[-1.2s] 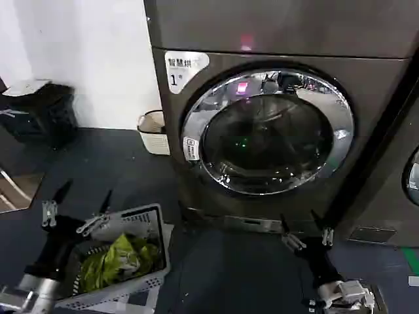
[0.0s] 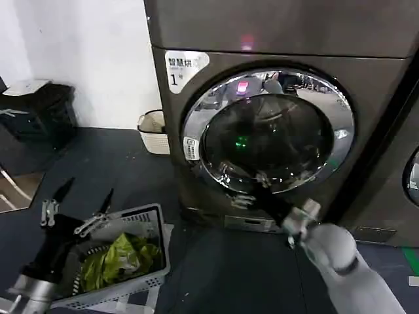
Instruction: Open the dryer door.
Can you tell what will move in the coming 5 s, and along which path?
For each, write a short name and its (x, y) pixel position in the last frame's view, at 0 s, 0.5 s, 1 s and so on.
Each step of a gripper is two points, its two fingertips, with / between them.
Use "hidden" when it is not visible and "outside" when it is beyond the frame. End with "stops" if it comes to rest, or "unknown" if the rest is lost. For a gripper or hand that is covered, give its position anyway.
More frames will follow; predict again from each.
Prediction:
round chrome-rimmed glass dryer door: (268, 132) (268, 132) (268, 132) (267, 139) (271, 156) (281, 171) (294, 185) (321, 196) (353, 206) (385, 216) (398, 215)
left gripper: (74, 177)/(113, 188) (73, 178)/(112, 189) (71, 179)/(110, 189) (76, 173)/(113, 183) (101, 173)/(128, 182) (148, 178)/(173, 191) (200, 184)/(223, 201) (244, 195)/(267, 217) (286, 207)/(309, 234) (328, 220)/(351, 252) (330, 219)/(353, 252)
right gripper: (215, 185)/(241, 164) (200, 175)/(223, 155) (186, 165)/(206, 146) (180, 184)/(200, 161) (206, 236)/(209, 202) (251, 251)/(251, 215) (298, 256)/(300, 219) outside outside outside outside

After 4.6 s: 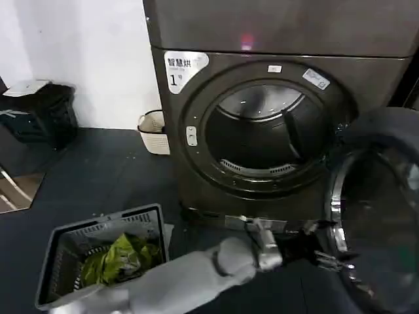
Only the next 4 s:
round chrome-rimmed glass dryer door: (392, 218) (400, 215) (408, 211) (416, 208) stops
left gripper: (336, 222)/(359, 255) (329, 218)/(352, 251) (322, 214)/(344, 247) (315, 209)/(336, 243) (246, 217)/(262, 250) (176, 227)/(187, 258) (120, 238)/(128, 267) (99, 243)/(103, 271) (94, 244)/(98, 272)

